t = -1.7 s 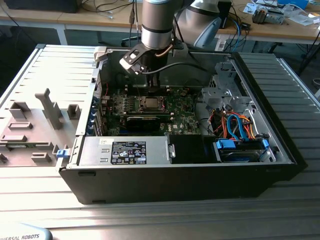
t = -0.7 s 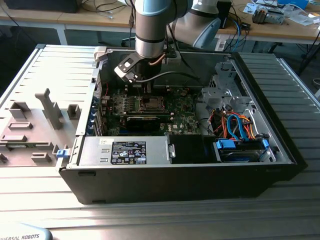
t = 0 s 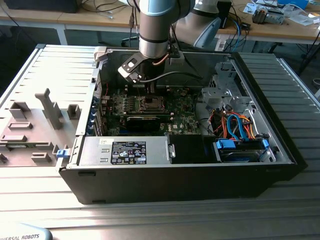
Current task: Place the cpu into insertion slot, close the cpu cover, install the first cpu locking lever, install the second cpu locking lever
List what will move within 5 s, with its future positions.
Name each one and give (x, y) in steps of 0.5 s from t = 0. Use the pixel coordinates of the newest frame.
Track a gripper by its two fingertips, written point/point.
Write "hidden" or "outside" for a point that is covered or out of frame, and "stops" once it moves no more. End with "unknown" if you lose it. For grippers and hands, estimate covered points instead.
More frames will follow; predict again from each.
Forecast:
gripper: (149, 102)/(149, 102) (151, 101)/(151, 100) (151, 98)/(151, 98) (151, 98)/(151, 98) (152, 98)/(152, 98) (152, 97)/(152, 97) (153, 94)/(153, 94) (153, 92)/(153, 92) stops

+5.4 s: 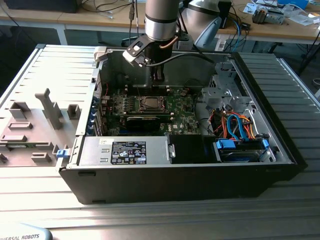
gripper: (155, 91)/(155, 91) (155, 91)/(155, 91) (155, 90)/(155, 90) (155, 89)/(155, 89) (155, 88)/(155, 87) (155, 87)/(155, 86) (155, 86)/(155, 86) stops

